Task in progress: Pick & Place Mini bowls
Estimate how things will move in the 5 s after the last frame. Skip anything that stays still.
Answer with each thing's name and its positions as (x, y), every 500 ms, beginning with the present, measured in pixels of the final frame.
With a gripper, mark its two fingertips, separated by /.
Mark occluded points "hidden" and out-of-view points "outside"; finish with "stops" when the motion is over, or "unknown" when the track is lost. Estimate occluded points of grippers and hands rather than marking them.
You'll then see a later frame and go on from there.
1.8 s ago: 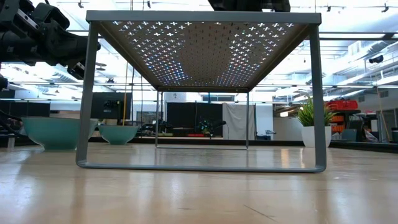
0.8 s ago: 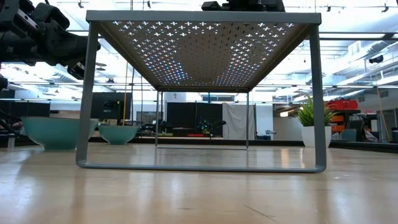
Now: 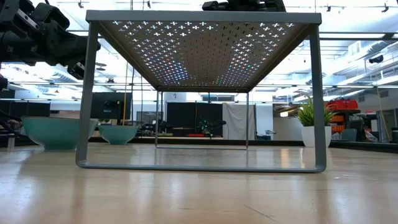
robot's right gripper: (229, 42)/(220, 41) (225, 42)/(214, 40) (225, 39)/(214, 37) (229, 21)/(219, 21) outside outside (203, 18)/(203, 18) (205, 22)/(205, 22) (205, 27)/(205, 27) (208, 32)/(208, 32) (206, 28)/(206, 28)

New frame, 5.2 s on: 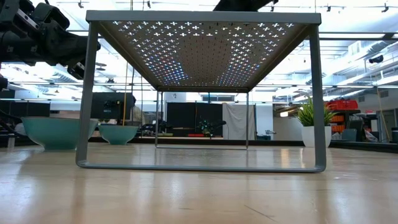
robot's right gripper: (205, 21)/(205, 21) outside outside outside outside outside outside outside outside outside outside

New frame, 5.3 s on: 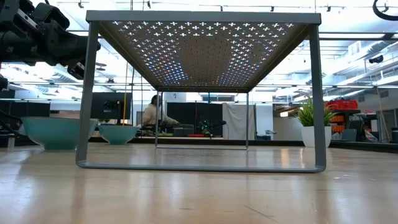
robot's right gripper: outside outside outside outside outside outside outside outside outside (211, 9)/(211, 9) (216, 15)/(216, 15)

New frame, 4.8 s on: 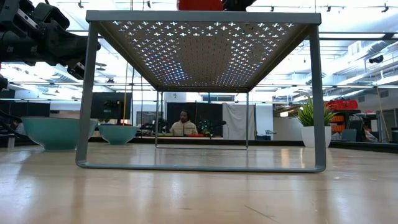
robot's right gripper: (213, 13)/(213, 13) (218, 14)/(218, 14) (223, 27)/(223, 27) (225, 34)/(225, 34) (221, 37)/(221, 37) (220, 45)/(220, 45) (220, 45)/(221, 46) (218, 42)/(222, 48) (216, 38)/(224, 49) (219, 29)/(226, 41) (216, 18)/(217, 25)

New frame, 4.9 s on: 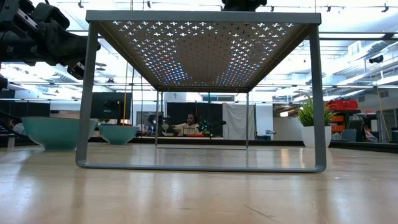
robot's right gripper: (218, 21)/(220, 29) (206, 3)/(206, 6) (207, 11)/(207, 12) (209, 22)/(209, 22) (219, 24)/(219, 24) (224, 26)/(224, 26) (222, 29)/(222, 29) (222, 36)/(222, 36) (224, 40)/(224, 40) (227, 29)/(227, 29) (235, 1)/(235, 1)

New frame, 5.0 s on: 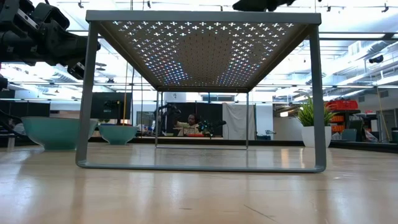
robot's right gripper: (235, 1)/(235, 1) outside outside outside outside (304, 11)/(304, 11) outside outside outside outside outside

